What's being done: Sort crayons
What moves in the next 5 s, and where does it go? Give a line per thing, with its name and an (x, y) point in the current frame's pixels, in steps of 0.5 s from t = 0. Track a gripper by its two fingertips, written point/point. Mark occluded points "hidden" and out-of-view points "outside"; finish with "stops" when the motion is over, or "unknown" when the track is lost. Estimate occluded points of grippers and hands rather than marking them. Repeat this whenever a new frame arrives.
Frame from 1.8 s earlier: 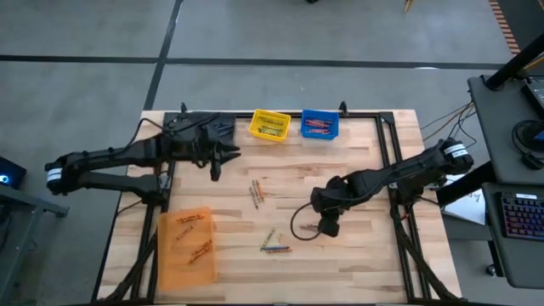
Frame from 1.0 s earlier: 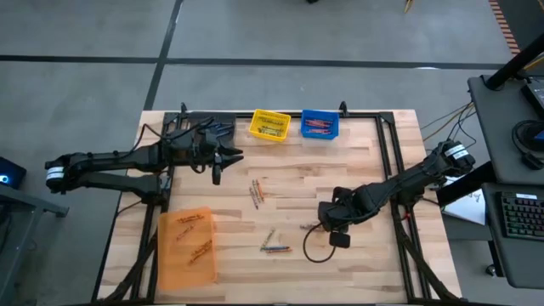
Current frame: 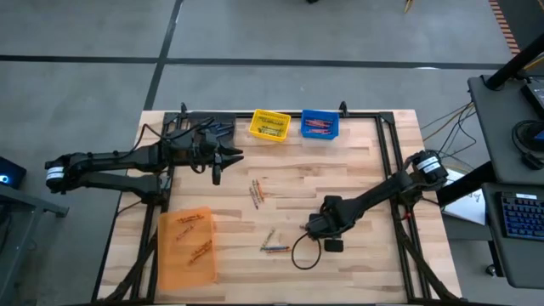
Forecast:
robot's left gripper: (243, 153)/(243, 157) (246, 158)/(247, 162) (257, 165)/(258, 169) (254, 159)/(254, 163) (252, 157)/(252, 161) (252, 157)/(252, 161) (252, 157)/(252, 161) (252, 158)/(252, 162) (252, 176)/(252, 180) (258, 189)/(258, 193) (250, 197)/(249, 200)
robot's right gripper: (329, 229)/(328, 223) (328, 221)/(328, 221) (316, 196)/(316, 196) (295, 148)/(295, 148) (276, 120)/(276, 120) (277, 122)/(277, 122) (277, 126)/(278, 124) (285, 126)/(286, 123) (291, 139)/(292, 136) (285, 174)/(285, 171) (303, 192)/(304, 189)

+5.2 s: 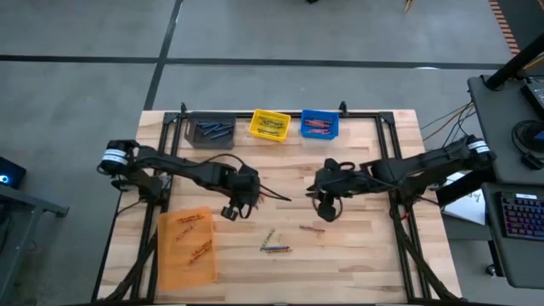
red crayon: (253, 198) (253, 198) hidden hidden hidden hidden hidden (258, 197) (263, 193) (269, 187) (275, 182)
robot's left gripper: (250, 197)/(248, 201) (255, 193)/(250, 200) (254, 194)/(249, 200) (254, 192)/(249, 198) (252, 195)/(250, 199) (251, 196)/(249, 200) (249, 199)/(248, 199) (252, 200)/(252, 200) (264, 184)/(264, 184) (268, 182)/(268, 182) (276, 182)/(276, 182)
robot's right gripper: (306, 194)/(307, 191) (305, 196)/(306, 193) (306, 196)/(306, 193) (305, 196)/(306, 193) (305, 196)/(306, 193) (305, 196)/(306, 193) (305, 196)/(306, 193) (304, 195)/(304, 191) (294, 193)/(294, 189) (279, 186)/(279, 181) (274, 183)/(276, 172)

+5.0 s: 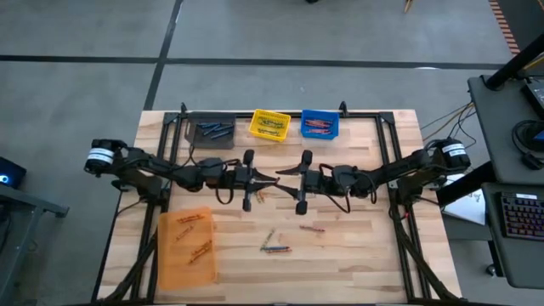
red crayon: (275, 182) (278, 181) (286, 158) hidden hidden hidden hidden hidden (318, 126) stops
robot's left gripper: (276, 182)/(276, 182) (280, 182)/(280, 182) (276, 172)/(277, 181) (263, 159)/(265, 170) (264, 161)/(266, 171) (264, 161)/(266, 171) (264, 161)/(266, 171) (262, 166)/(264, 175) (252, 183)/(252, 192) (255, 189)/(251, 197) (256, 186)/(252, 193)
robot's right gripper: (274, 183)/(276, 172) (275, 177)/(275, 176) (279, 164)/(279, 163) (299, 117)/(299, 117) (316, 122)/(316, 122) (315, 123)/(315, 123) (315, 124)/(315, 121) (314, 124)/(315, 121) (321, 164)/(322, 161) (328, 197)/(328, 194) (324, 200)/(324, 197)

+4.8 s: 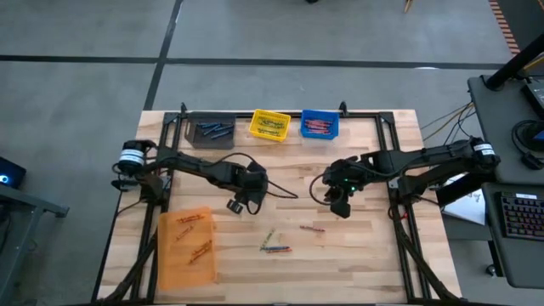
robot's left gripper: (256, 188)/(252, 195) (256, 185)/(252, 192) (257, 188)/(253, 194) (255, 191)/(252, 195) (249, 192)/(249, 192) (258, 164)/(258, 164) (265, 126)/(265, 126) (267, 122)/(267, 122) (269, 120)/(269, 121) (268, 120)/(268, 122) (269, 117)/(269, 117)

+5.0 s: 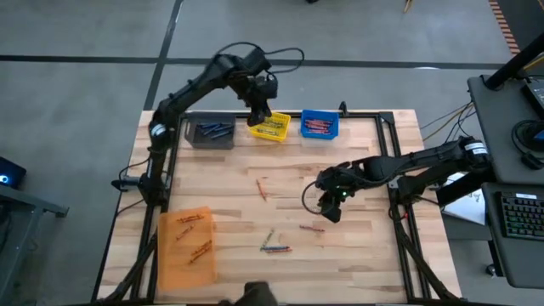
red crayon: (312, 228) (312, 228) (312, 228) hidden hidden hidden hidden hidden hidden hidden (317, 122)
robot's left gripper: (269, 117)/(269, 117) (265, 121)/(265, 121) (254, 158)/(254, 158) (249, 182)/(249, 182) (251, 185)/(251, 185) (251, 185)/(251, 185) (251, 185)/(251, 185) (244, 180)/(244, 180) (241, 173)/(241, 173) (241, 168)/(241, 168) (241, 168)/(241, 168)
robot's right gripper: (318, 204)/(319, 202) (315, 217)/(316, 215) (311, 224)/(311, 221) (315, 231)/(315, 228) (316, 232)/(316, 229) (315, 230)/(315, 230) (308, 218)/(308, 218) (297, 169)/(297, 169) (318, 127)/(318, 127) (324, 121)/(324, 121) (323, 123)/(323, 123)

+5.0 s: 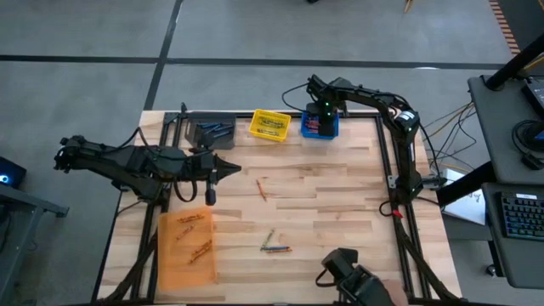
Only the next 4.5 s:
orange crayon: (261, 190) (261, 190) (261, 190) (261, 190) (261, 190) (261, 190) (261, 190) (261, 190) (263, 187) (258, 178)
robot's left gripper: (241, 168)/(241, 168) (241, 168)/(241, 168) (246, 172)/(246, 172) (250, 179)/(250, 179) (258, 189)/(258, 189) (261, 186)/(261, 186) (262, 182)/(259, 187) (262, 184)/(259, 189) (261, 186)/(260, 186) (255, 176)/(255, 177)
robot's right gripper: (323, 123)/(323, 123) (322, 124)/(322, 122) (320, 117)/(321, 114) (308, 141)/(309, 139) (295, 170)/(295, 168) (294, 182)/(294, 180) stops

